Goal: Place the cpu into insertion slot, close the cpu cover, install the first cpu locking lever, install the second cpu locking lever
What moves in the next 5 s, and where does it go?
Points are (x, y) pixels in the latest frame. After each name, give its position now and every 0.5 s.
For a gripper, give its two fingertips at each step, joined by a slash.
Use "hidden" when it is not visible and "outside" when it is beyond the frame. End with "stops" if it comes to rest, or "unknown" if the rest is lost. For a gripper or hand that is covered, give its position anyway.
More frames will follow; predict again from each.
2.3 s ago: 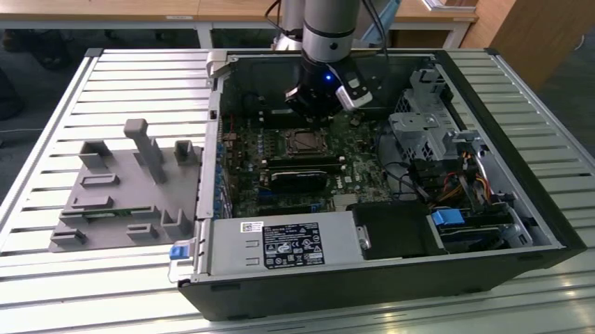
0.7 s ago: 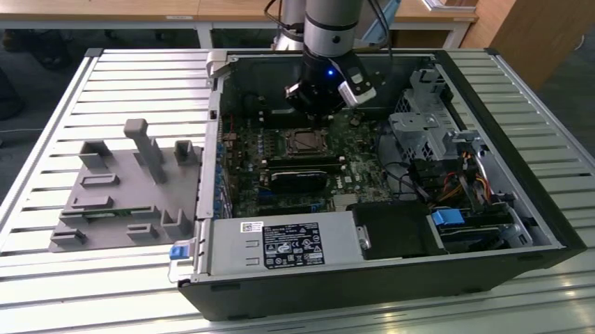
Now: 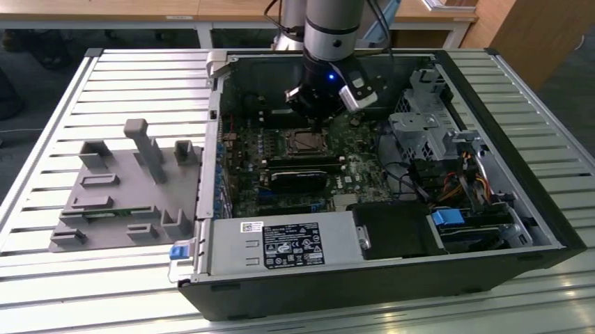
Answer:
metal cpu locking lever: (324, 146) (324, 146) (324, 146) (324, 146) (321, 146) (314, 146) (313, 146) stops
gripper: (319, 146)/(319, 146) (321, 153)/(320, 153) (321, 155)/(321, 155) (322, 159)/(322, 159) (320, 162)/(320, 162) (310, 163)/(310, 163) (306, 162)/(306, 162) (306, 164)/(305, 164) (303, 166)/(302, 166) stops

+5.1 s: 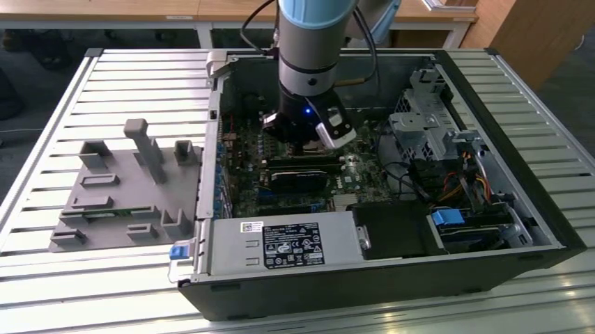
gripper: (302, 169)/(302, 169) (300, 171)/(300, 171) (297, 171)/(297, 171) (296, 172)/(296, 172) (295, 173)/(295, 173) (295, 174)/(295, 174) (294, 174)/(293, 174) stops

